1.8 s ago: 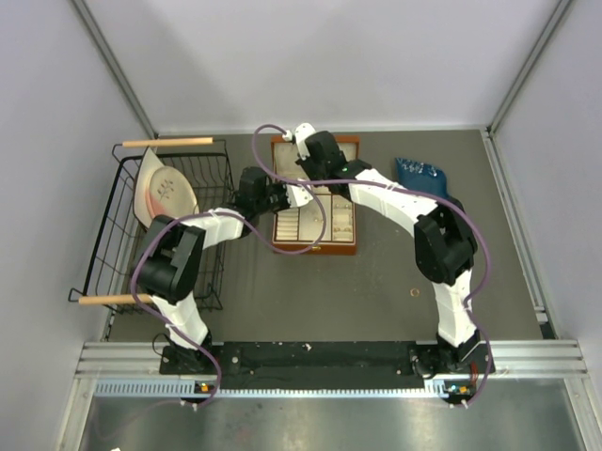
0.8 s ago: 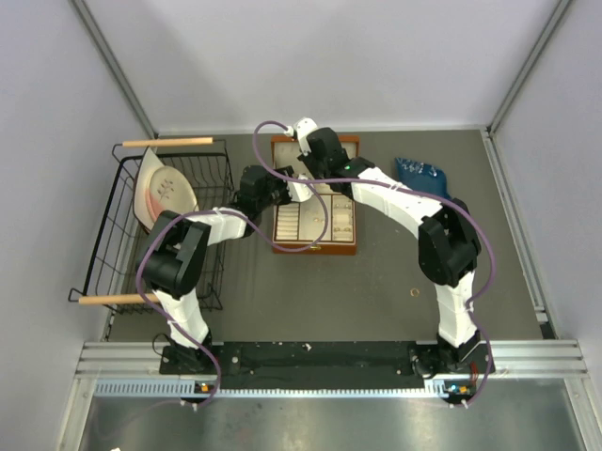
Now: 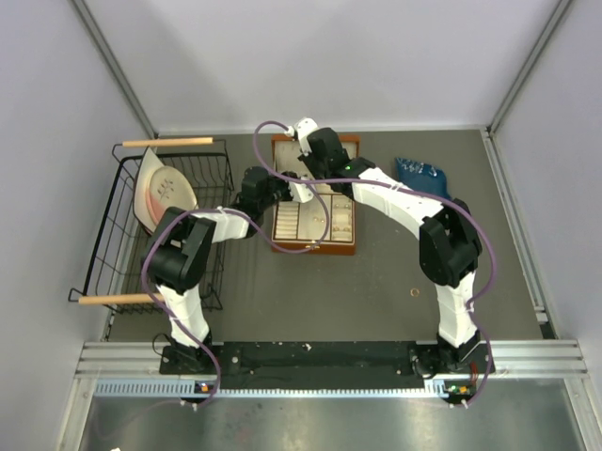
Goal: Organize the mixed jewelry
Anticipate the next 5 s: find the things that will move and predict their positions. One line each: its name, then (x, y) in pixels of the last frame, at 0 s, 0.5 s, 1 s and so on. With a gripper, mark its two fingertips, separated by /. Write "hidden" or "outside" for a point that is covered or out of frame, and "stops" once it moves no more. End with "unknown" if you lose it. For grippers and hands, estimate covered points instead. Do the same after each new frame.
robot's left gripper: (292, 174)/(293, 176) (294, 176)/(294, 176) (293, 180)/(293, 180) (299, 191)/(299, 191) (298, 189)/(298, 189) (296, 189)/(296, 189) (292, 183)/(292, 183) (287, 186)/(287, 186) (284, 205)/(284, 205) (285, 213)/(286, 214) (280, 211)/(289, 222)
robot's right gripper: (319, 165)/(320, 165) (320, 164)/(320, 164) (320, 164)/(320, 164) (320, 164)/(320, 164) (322, 164)/(323, 164) (328, 176)/(330, 174) (333, 170)/(341, 164) (372, 196)/(386, 185) (419, 252)/(431, 241) (421, 275)/(430, 265) (435, 271)/(443, 264)

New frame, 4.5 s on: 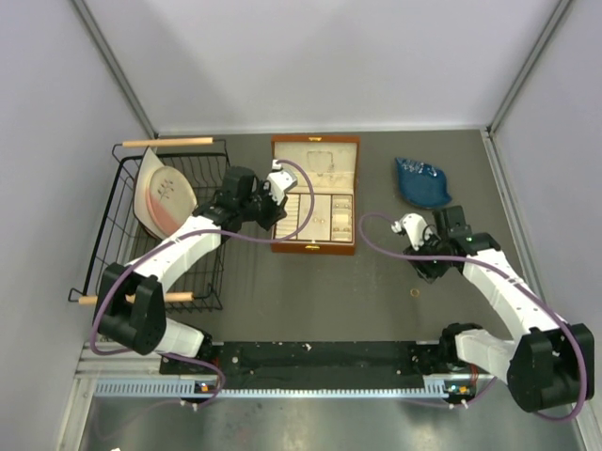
small gold ring: hidden (431, 272) (431, 272) (431, 272) (431, 272) (431, 272) (431, 272) (429, 247) (376, 195) (347, 185) (343, 182)
robot's left gripper: (285, 213)/(286, 215) (280, 211)/(289, 223) (280, 211)/(290, 223) (280, 211)/(290, 224) (280, 211)/(290, 224) (280, 211)/(289, 224) (280, 212)/(289, 224) (287, 210)/(297, 221) (322, 197)/(333, 205) (334, 190)/(343, 194) (335, 187)/(344, 190)
robot's right gripper: (422, 274)/(431, 264) (435, 271)/(443, 264) (433, 270)/(440, 264) (432, 268)/(438, 262) (432, 268)/(438, 262) (432, 267)/(436, 263) (434, 267)/(434, 266) (434, 243)/(434, 243) (380, 187)/(380, 187) (351, 179)/(351, 179) (347, 177)/(347, 177)

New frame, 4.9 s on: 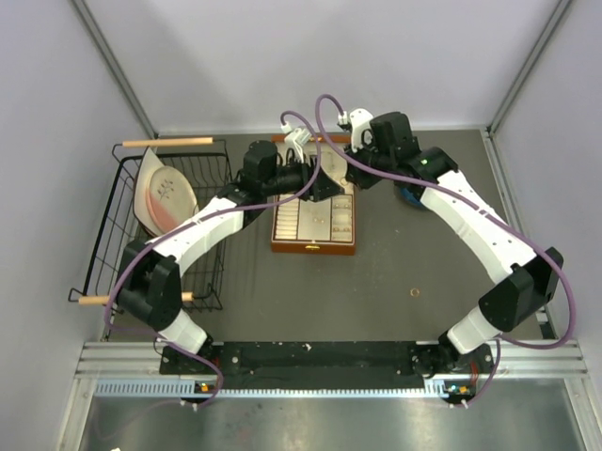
small gold ring: (343, 182) (342, 182) (342, 182) (342, 183) (343, 186) (339, 191) (335, 194) stops
robot's left gripper: (335, 187)/(344, 190) (338, 187)/(343, 188) (340, 184)/(344, 185) (343, 184)/(343, 184) (343, 186)/(343, 186) (336, 189)/(336, 189) (333, 194)/(333, 194) (334, 196)/(334, 196) (334, 200)/(334, 200) (335, 201)/(335, 201) (334, 196)/(333, 200)
robot's right gripper: (347, 177)/(348, 177) (345, 179)/(345, 178) (344, 179)/(345, 179) (345, 179)/(346, 178) (344, 181)/(348, 179) (351, 179)/(362, 168) (342, 199)/(349, 189) (338, 200)/(342, 193) (338, 197)/(340, 193) stops

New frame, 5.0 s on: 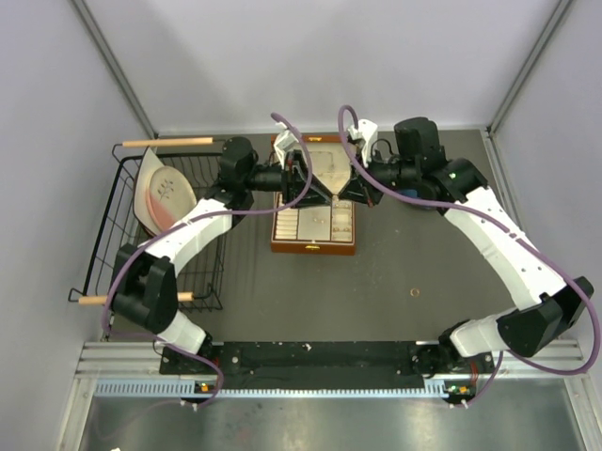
robot's left gripper: (331, 194)/(331, 200) (282, 179)/(286, 190) (244, 181)/(254, 190) (220, 187)/(233, 194) (199, 181)/(213, 185) (194, 181)/(209, 184) stops
robot's right gripper: (340, 194)/(340, 194) (340, 187)/(340, 187) (308, 195)/(308, 195) (294, 198)/(294, 197) (291, 201)/(291, 201) (289, 204)/(289, 203) (289, 204)/(289, 203) (292, 207)/(292, 206) (292, 209)/(292, 208) (293, 206)/(293, 206) (292, 204)/(292, 203)

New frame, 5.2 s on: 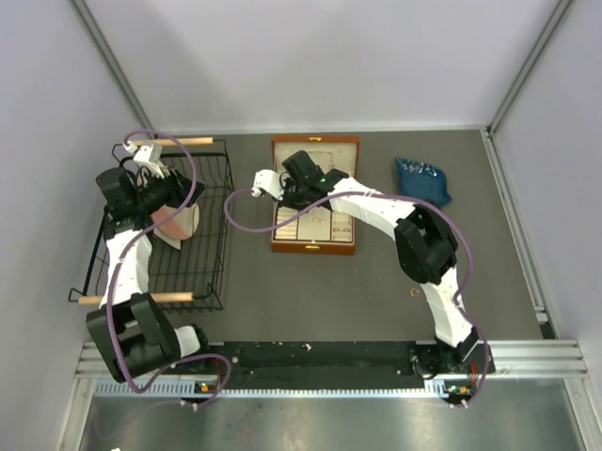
robot's right gripper: (292, 204)/(292, 203) (291, 205)/(291, 205) (291, 205)/(292, 205) (297, 210)/(297, 209) (292, 210)/(292, 210) (292, 213)/(292, 212) stops

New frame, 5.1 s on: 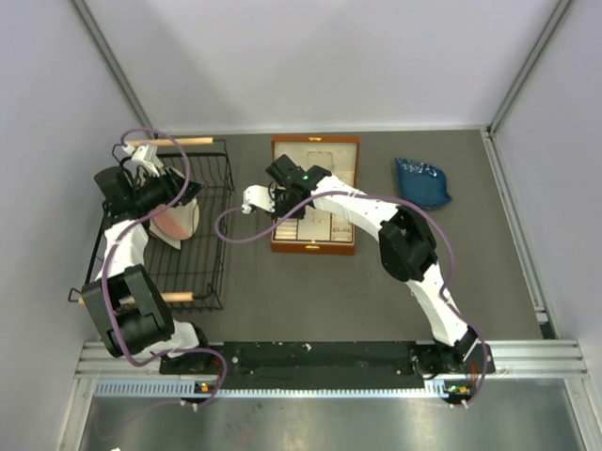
robot's left gripper: (195, 184)/(204, 184) (194, 184)/(202, 185) (194, 184)/(202, 185) (206, 178)/(215, 181) (262, 190)/(271, 203) (274, 202)/(282, 214) (275, 203)/(282, 215) (275, 202)/(283, 214) (274, 202)/(282, 213) (276, 196)/(285, 204) (304, 189)/(313, 194)
robot's right gripper: (290, 216)/(290, 215) (290, 216)/(290, 211) (290, 210)/(291, 203) (328, 211)/(331, 202) (399, 265)/(402, 259) (414, 287)/(416, 279) (416, 292)/(417, 284) (414, 290)/(414, 283) (413, 287)/(413, 286) (394, 256)/(395, 256) (349, 178)/(349, 177)

